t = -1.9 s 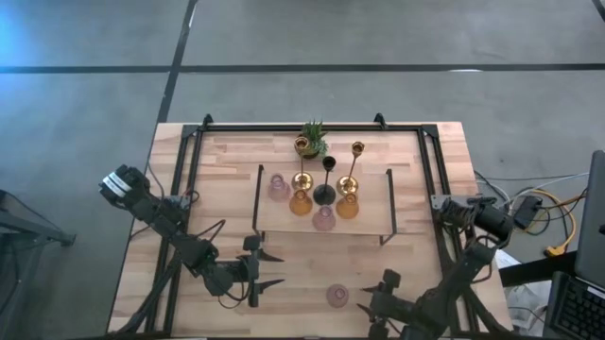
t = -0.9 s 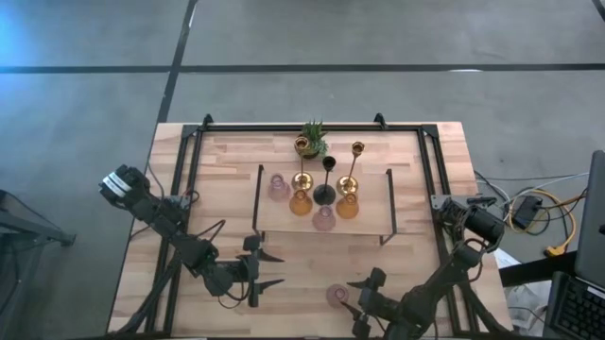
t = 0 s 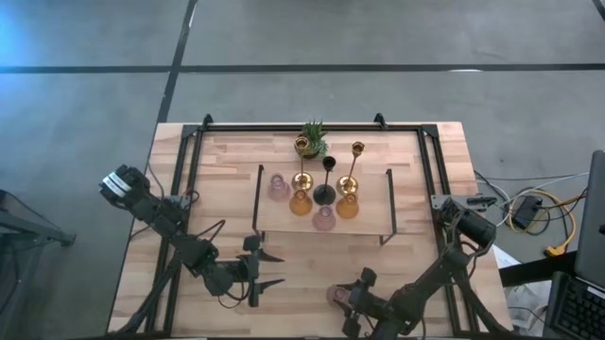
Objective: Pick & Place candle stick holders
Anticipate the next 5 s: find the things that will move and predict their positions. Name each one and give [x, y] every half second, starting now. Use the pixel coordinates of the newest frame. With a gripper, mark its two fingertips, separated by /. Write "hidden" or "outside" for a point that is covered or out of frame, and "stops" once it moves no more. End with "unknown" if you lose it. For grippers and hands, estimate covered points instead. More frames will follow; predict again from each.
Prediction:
pink glass candle holder: [337, 296] [337, 294] [354, 260] [370, 226] [382, 198] [379, 191] [376, 191] [373, 191] stops
robot's right gripper: [332, 297]/[337, 286] [331, 292]/[334, 285] [351, 277]/[353, 269] [371, 227]/[374, 219] [378, 194]/[382, 188] [372, 188]/[376, 182] [368, 188]/[372, 182] stops

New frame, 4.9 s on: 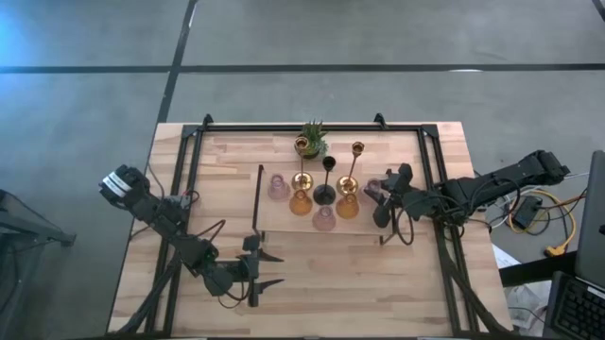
robot's right gripper: [364, 189]/[368, 183] [363, 190]/[369, 181] [362, 191]/[370, 179] [362, 191]/[370, 179] [361, 194]/[371, 177] [361, 191]/[371, 174] [368, 185]/[375, 168] [392, 225]/[380, 205] [419, 230]/[403, 209] [432, 202]/[423, 183] [419, 185]/[419, 184]

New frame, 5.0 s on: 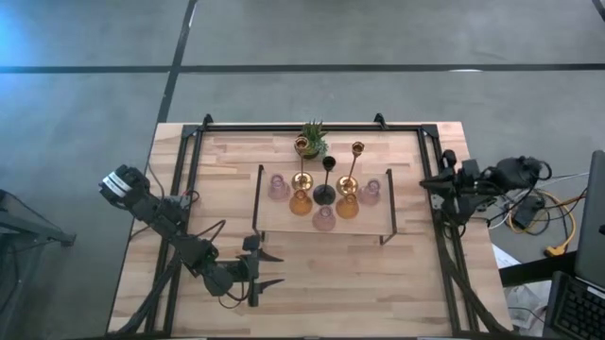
robot's right gripper: [419, 185]/[419, 184] [407, 185]/[407, 185] [403, 199]/[403, 199] [391, 194]/[391, 194] [389, 193]/[389, 193] [395, 194]/[395, 194] [395, 194]/[395, 194] [392, 200]/[392, 200] [391, 201]/[391, 201] [388, 202]/[388, 202] [384, 204]/[384, 204]

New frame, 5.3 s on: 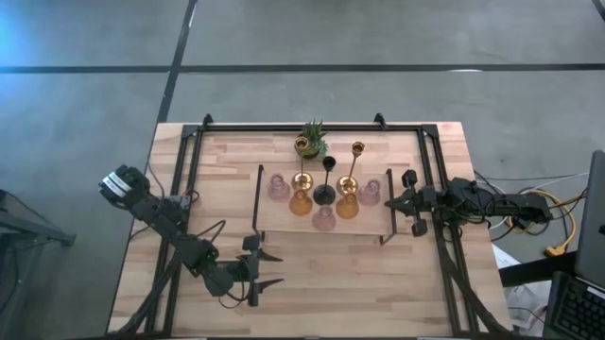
robot's left gripper: [283, 261]/[283, 279] [283, 261]/[283, 279] [283, 261]/[283, 279] [286, 256]/[287, 275] [275, 230]/[275, 251] [252, 192]/[252, 212] [241, 195]/[240, 213] [239, 199]/[237, 216] stops

